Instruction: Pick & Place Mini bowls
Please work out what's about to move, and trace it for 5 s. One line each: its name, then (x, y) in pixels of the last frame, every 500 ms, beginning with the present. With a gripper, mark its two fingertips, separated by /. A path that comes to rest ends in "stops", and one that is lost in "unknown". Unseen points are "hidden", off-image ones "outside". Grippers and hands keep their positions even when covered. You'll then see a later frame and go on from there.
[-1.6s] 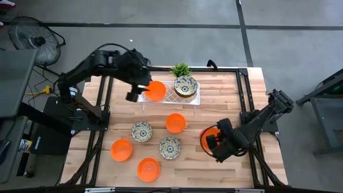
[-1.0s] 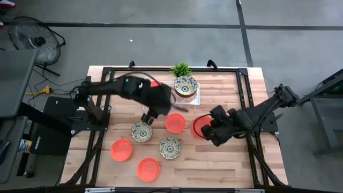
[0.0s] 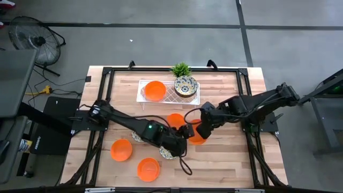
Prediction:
orange plastic bowl: (197, 132) (195, 132) (194, 132) (192, 130) (190, 127) (174, 108) (158, 90) (155, 87) (155, 88) (154, 88) hidden
robot's left gripper: (190, 131)/(183, 133) (190, 131)/(184, 132) (184, 133)/(184, 133) (184, 134)/(184, 134) (182, 131)/(182, 131) (163, 108)/(163, 108) (156, 91)/(156, 91) (152, 93)/(152, 93) (152, 94)/(152, 94) (154, 91)/(153, 95) (158, 93)/(157, 97)
robot's right gripper: (205, 125)/(205, 125) (204, 126)/(204, 126) (203, 126)/(203, 126) (199, 127)/(202, 124) (211, 109)/(215, 105) (216, 117)/(221, 113) (205, 133)/(209, 130) stops

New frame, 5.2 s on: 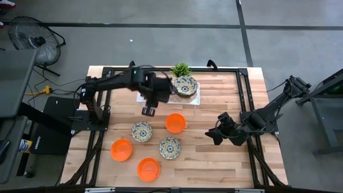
orange plastic bowl: (175, 123) (175, 123) (175, 123) (175, 123) (175, 123) (175, 123) (177, 124) (179, 127) (185, 134) (189, 135) (194, 138)
robot's left gripper: (158, 100)/(157, 104) (155, 117)/(154, 121) (143, 118)/(142, 123) (134, 128)/(132, 132) (128, 130)/(126, 135) (129, 130)/(127, 135) (129, 130)/(127, 135) (128, 131)/(126, 135) (129, 131)/(127, 135) (131, 131)/(129, 136) (134, 133)/(132, 138)
robot's right gripper: (205, 134)/(209, 131) (203, 140)/(207, 137) (187, 138)/(192, 138) (184, 127)/(189, 127) (180, 128)/(185, 128) (183, 126)/(188, 127) (185, 126)/(187, 126) (188, 128)/(188, 128) (194, 134)/(194, 134) (198, 134)/(198, 134) (206, 137)/(206, 137)

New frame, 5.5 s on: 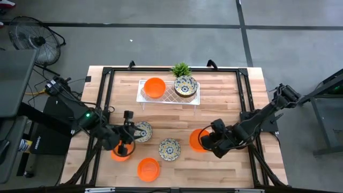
orange plastic bowl: (200, 140) (200, 145) (196, 140) (188, 116) (189, 106) (190, 99) (190, 96) (189, 94) (187, 93) (185, 94) (177, 94)
robot's left gripper: (144, 130)/(144, 135) (153, 133)/(152, 138) (158, 133)/(157, 138) (163, 119)/(164, 124) (175, 114)/(177, 118) (177, 104)/(180, 109) (177, 99)/(179, 103) (178, 97)/(180, 101) (176, 90)/(179, 94) (175, 89)/(176, 91) (176, 91)/(176, 91)
robot's right gripper: (209, 136)/(209, 136) (208, 138)/(208, 138) (202, 130)/(202, 130) (197, 109)/(197, 109) (201, 99)/(201, 99) (202, 91)/(202, 91) (200, 88)/(200, 88) (198, 90)/(198, 90) (197, 93)/(197, 93) (195, 96)/(195, 96) (189, 105)/(193, 99)

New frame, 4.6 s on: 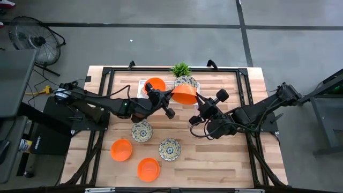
orange plastic bowl: (184, 94) (175, 94) (166, 93) (157, 92) (152, 85) (150, 82) (152, 84) stops
robot's left gripper: (175, 89)/(175, 90) (176, 92)/(176, 92) (165, 86)/(165, 86) (147, 80)/(147, 80) (147, 75)/(147, 75) (146, 75)/(146, 75) (149, 77)/(149, 77) (149, 77)/(150, 78) (147, 68)/(149, 72) (148, 62)/(149, 67) (151, 62)/(150, 67)
robot's right gripper: (194, 97)/(194, 97) (189, 108)/(194, 100) (213, 109)/(217, 101) (214, 120)/(217, 111) (211, 129)/(214, 122) (206, 139)/(208, 132) (206, 139)/(209, 133) (206, 139)/(209, 133) (206, 139)/(209, 133) (205, 136)/(208, 131) (203, 132)/(206, 127)

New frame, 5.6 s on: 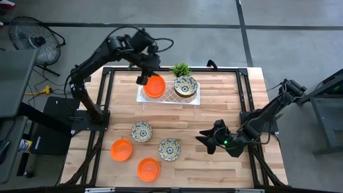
robot's left gripper: (161, 70)/(160, 75) (160, 71)/(159, 76) (156, 72)/(156, 77) (156, 69)/(157, 73) (153, 67)/(154, 70) (156, 70)/(156, 70) (155, 72)/(155, 72) (156, 61)/(156, 61) (155, 86)/(155, 86) (144, 114)/(144, 114) (134, 125)/(134, 125)
robot's right gripper: (196, 138)/(200, 133) (196, 138)/(199, 133) (196, 138)/(199, 133) (196, 138)/(199, 133) (196, 139)/(199, 134) (196, 138)/(199, 133) (196, 140)/(199, 135) (196, 144)/(199, 138) (197, 149)/(199, 142) (199, 149)/(201, 142) (201, 148)/(203, 141)

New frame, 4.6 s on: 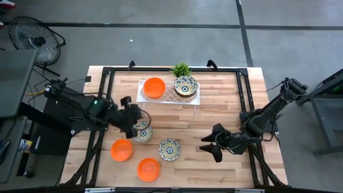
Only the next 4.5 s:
robot's left gripper: (142, 117)/(142, 117) (133, 125)/(133, 126) (131, 121)/(134, 127) (133, 120)/(135, 126) (134, 122)/(136, 127) (137, 122)/(140, 127) stops

